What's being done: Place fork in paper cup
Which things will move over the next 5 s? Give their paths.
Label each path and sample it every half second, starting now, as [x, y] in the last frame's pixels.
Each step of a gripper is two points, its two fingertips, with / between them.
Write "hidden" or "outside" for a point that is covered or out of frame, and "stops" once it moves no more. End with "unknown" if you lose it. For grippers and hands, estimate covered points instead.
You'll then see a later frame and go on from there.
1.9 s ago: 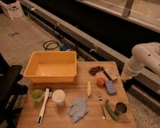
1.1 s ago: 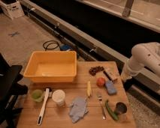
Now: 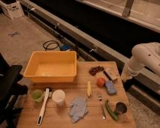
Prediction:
robot's right gripper: [122, 79]/[122, 77] [122, 79]/[122, 77] [115, 79]/[115, 78] [104, 84]/[103, 83] [101, 92]/[99, 88] [102, 94]/[99, 88] [101, 94]/[98, 89] [100, 93]/[98, 87] [101, 93]/[98, 87] [100, 92]/[98, 88] [101, 96]/[97, 84]

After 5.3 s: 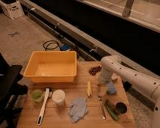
metal fork: [102, 105] [102, 105] [102, 105] [102, 105] [102, 106] [102, 109] [102, 108] [101, 98] [99, 85] [92, 77] [78, 76]
robot's right gripper: [102, 96]/[96, 84] [101, 98]/[96, 86] [102, 102]/[96, 89] [103, 103]/[97, 91] [102, 103]/[98, 94] [100, 99]/[99, 97] [98, 96]/[98, 95] [100, 87]/[99, 86] [100, 78]/[99, 77] [92, 69]/[91, 68] [76, 64]/[76, 63]

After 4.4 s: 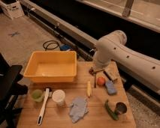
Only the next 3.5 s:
metal fork: [95, 77] [81, 77] [67, 76] [61, 78] [59, 84] [58, 87] [58, 90] [58, 92]
robot's right gripper: [95, 71]/[94, 70] [79, 64]/[78, 63] [65, 64]/[64, 63] [59, 70]/[58, 69] [59, 75]/[58, 74] [59, 77]/[58, 76] [58, 80]/[58, 79] [57, 82]/[56, 82]

